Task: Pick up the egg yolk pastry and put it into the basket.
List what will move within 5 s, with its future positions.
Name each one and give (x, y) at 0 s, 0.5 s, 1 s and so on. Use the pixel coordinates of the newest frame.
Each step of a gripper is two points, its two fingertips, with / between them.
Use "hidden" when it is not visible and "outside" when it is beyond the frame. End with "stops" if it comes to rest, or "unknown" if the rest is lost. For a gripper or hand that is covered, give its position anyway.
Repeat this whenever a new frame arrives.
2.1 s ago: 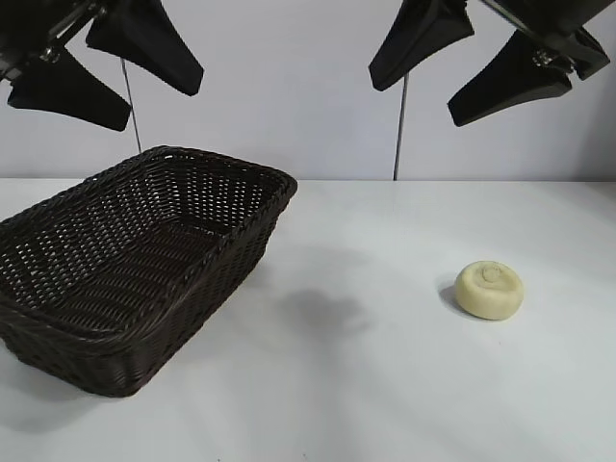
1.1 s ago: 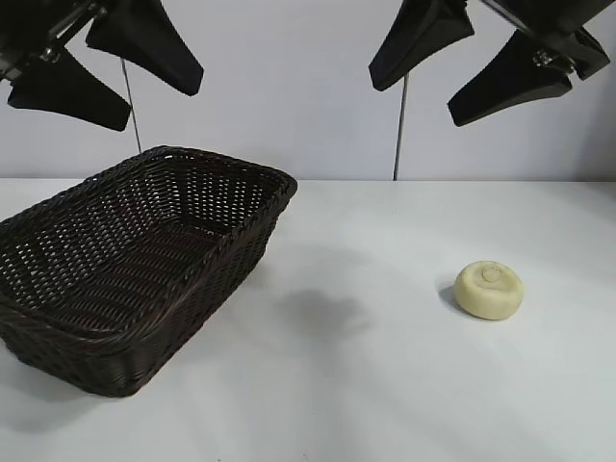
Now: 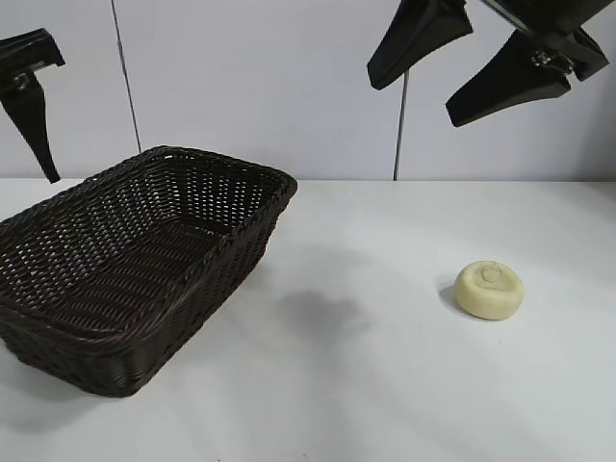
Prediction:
dark brown wicker basket: (135, 267) (135, 267) (135, 267) (135, 267) (136, 266) (160, 251) (187, 232) (213, 213) (204, 207) (223, 218) (232, 248)
robot's left gripper: outside/(29, 197) outside/(14, 247) outside/(43, 266) outside/(64, 309) (19, 375)/(68, 335) (38, 360)/(49, 351) (53, 320)/(64, 312) (84, 266)/(94, 259) (51, 240)/(62, 234) (81, 228)/(90, 224) (97, 253)/(106, 250)
robot's right gripper: (381, 90)/(434, 119) (381, 90)/(434, 119) (381, 90)/(434, 119) (381, 90)/(434, 119) (381, 91)/(434, 119) (381, 91)/(434, 120) (381, 95)/(434, 123) (384, 102)/(437, 129) stops

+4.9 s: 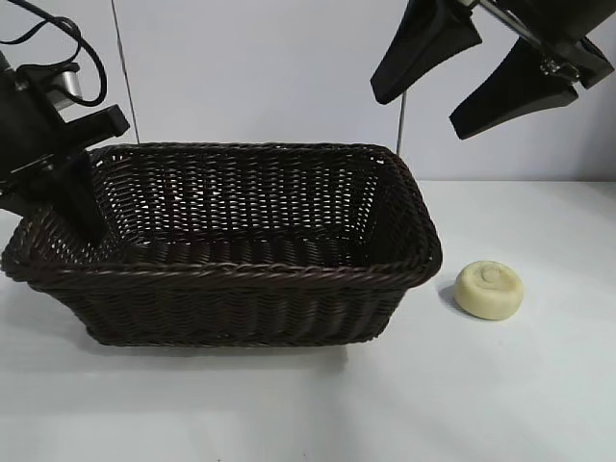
dark brown wicker basket: (227, 244) (255, 268) (244, 269) (246, 282) stops
robot's left gripper: (91, 253)/(100, 250) (122, 271)/(131, 269) (115, 270)/(124, 268) (103, 272)/(146, 261) (54, 184)/(104, 177) outside outside outside outside stops

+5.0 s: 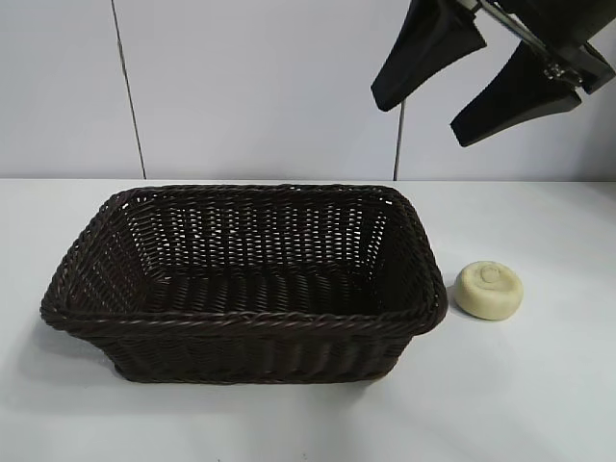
pale yellow egg yolk pastry: (489, 290) (489, 290) (489, 290) (489, 290) (489, 290) (489, 290) (490, 285) (491, 280) (504, 219) (479, 177) (424, 143)
robot's right gripper: (385, 111)/(439, 139) (385, 112)/(440, 142) (466, 120)/(524, 144) (546, 114)/(605, 140) (518, 190)/(575, 212) (488, 252)/(539, 275) (478, 283)/(526, 306) (499, 290)/(503, 292) (509, 213)/(512, 214) (521, 137)/(524, 138) (425, 124)/(427, 126)

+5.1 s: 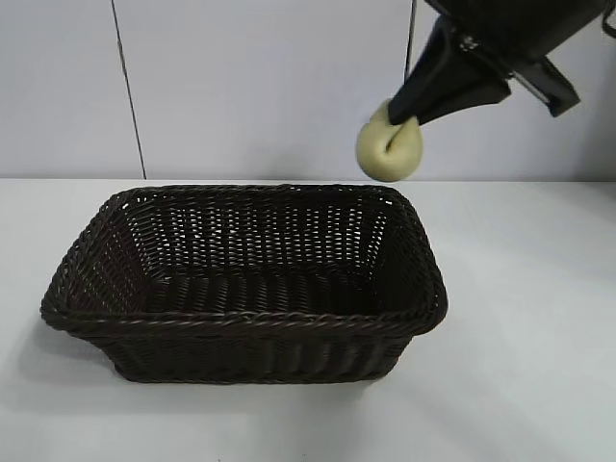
pale yellow egg yolk pastry: (389, 142) (276, 176) (263, 238) (269, 255) (287, 288) (290, 294) stops
robot's right gripper: (386, 123)/(389, 125) (264, 158)/(267, 159) (263, 225)/(265, 226) (258, 231)/(271, 238) (227, 233)/(282, 260) (281, 175)/(340, 184) (414, 163)/(474, 167) (560, 151)/outside (600, 167)/outside outside outside

